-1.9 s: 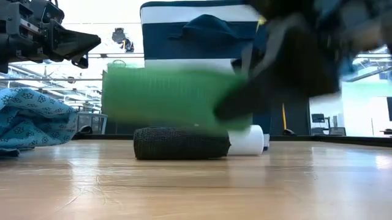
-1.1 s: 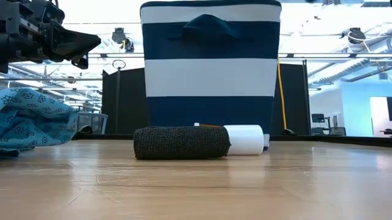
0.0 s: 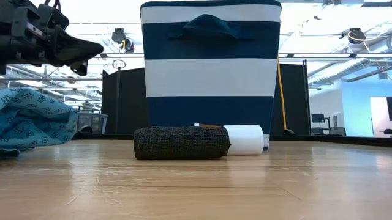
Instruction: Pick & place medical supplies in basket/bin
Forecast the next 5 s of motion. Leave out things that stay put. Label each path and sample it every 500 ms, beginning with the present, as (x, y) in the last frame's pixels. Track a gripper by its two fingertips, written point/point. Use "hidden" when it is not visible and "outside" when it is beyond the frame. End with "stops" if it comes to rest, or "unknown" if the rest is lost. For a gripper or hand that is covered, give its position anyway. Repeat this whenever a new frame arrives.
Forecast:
robot's left gripper: (102, 48)/(100, 46) (105, 54)/(104, 53) (104, 64)/(103, 63) (105, 63)/(103, 61) (105, 62)/(103, 60) (105, 59)/(104, 58) (105, 59)/(103, 58) (105, 59)/(103, 58) (105, 59)/(103, 58) (105, 59)/(103, 58) (100, 64)/(99, 62)
robot's right gripper: outside outside (200, 78)/(200, 78) (209, 114)/(209, 114) (198, 110)/(197, 109) (193, 135)/(192, 134) (190, 79)/(191, 78) outside outside outside (313, 8)/(313, 8)

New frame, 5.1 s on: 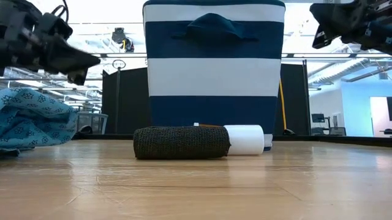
black bandage roll: (182, 143) (182, 143) (182, 143) (182, 143) (182, 143) (167, 96) (141, 18) hidden (99, 16) (101, 27) hidden
robot's left gripper: (99, 59)/(97, 57) (97, 20)/(94, 18) (130, 39)/(127, 38) (163, 74)/(149, 74) (176, 120)/(165, 133) (176, 139)/(166, 145) (152, 39)/(143, 37) outside (98, 16)/(95, 11) (102, 39)/(99, 34) outside

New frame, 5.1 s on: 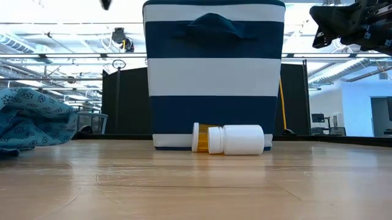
white pill bottle: (236, 140) (236, 140) (236, 140) (236, 140) (242, 141) (246, 141) (246, 141) (242, 141) (238, 141) stops
robot's left gripper: outside (215, 34)/(216, 30) (224, 90)/(225, 89) (230, 119)/(231, 118) (229, 125)/(229, 125) (231, 82)/(231, 81) outside outside (102, 41)/(102, 41) (82, 19)/(82, 19) (92, 38)/(91, 37)
robot's right gripper: (312, 13)/(312, 13) (311, 17)/(311, 17) (303, 34)/(303, 34) (303, 31)/(303, 31) (303, 31)/(303, 31) (303, 31)/(303, 31) (303, 29)/(303, 29) (303, 29)/(303, 29) (303, 29)/(303, 29) (303, 29)/(303, 29) outside

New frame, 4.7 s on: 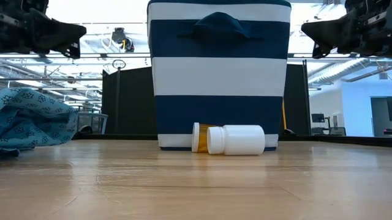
white pill bottle: (236, 140) (237, 140) (239, 141) (239, 141) (240, 141) (239, 141) (242, 130) (259, 72) (275, 15) hidden hidden
robot's left gripper: (83, 29)/(83, 29) (92, 39)/(91, 38) (92, 30)/(91, 29) (89, 23)/(88, 22) (86, 22)/(84, 21) (85, 23)/(84, 22) (85, 23)/(84, 23) (86, 26)/(85, 25) (86, 29)/(85, 28) (86, 31)/(84, 30) (86, 33)/(84, 32)
robot's right gripper: (304, 28)/(304, 28) outside outside (255, 14)/(244, 19) (244, 101)/(235, 94) (248, 123)/(239, 114) (249, 142)/(238, 133) (247, 133)/(238, 130) outside outside outside

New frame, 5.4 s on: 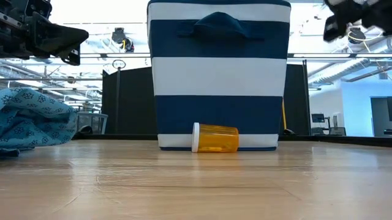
robot's left gripper: (86, 33)/(84, 32) (94, 38)/(93, 37) (94, 38)/(93, 37) (94, 45)/(93, 45) (94, 45)/(93, 44) (94, 42)/(93, 42) (94, 41)/(93, 40) stops
robot's right gripper: outside outside (199, 4)/(201, 10) (184, 76)/(186, 76) (186, 76)/(189, 75) (181, 102)/(183, 101) (182, 112)/(184, 111) (175, 68)/(181, 70) (202, 8)/(204, 14) outside (304, 12)/(304, 12)

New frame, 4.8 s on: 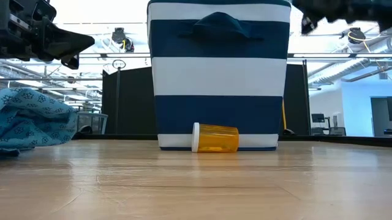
navy and white striped fabric bin: (219, 71) (219, 71) (219, 71) (219, 71) (219, 71) (218, 72) (218, 74) (214, 76) stops
robot's left gripper: (92, 39)/(91, 39) (93, 39)/(91, 39) (101, 34)/(100, 33) outside (192, 76)/(189, 81) (217, 99)/(213, 122) (221, 107)/(219, 125) (219, 113)/(218, 129) (218, 134)/(216, 147) (218, 105)/(212, 122) (208, 110)/(204, 128)
robot's right gripper: outside (301, 29)/(301, 29) (301, 28)/(301, 28) (301, 30)/(301, 30) (300, 34)/(300, 34) (297, 38)/(297, 38) stops

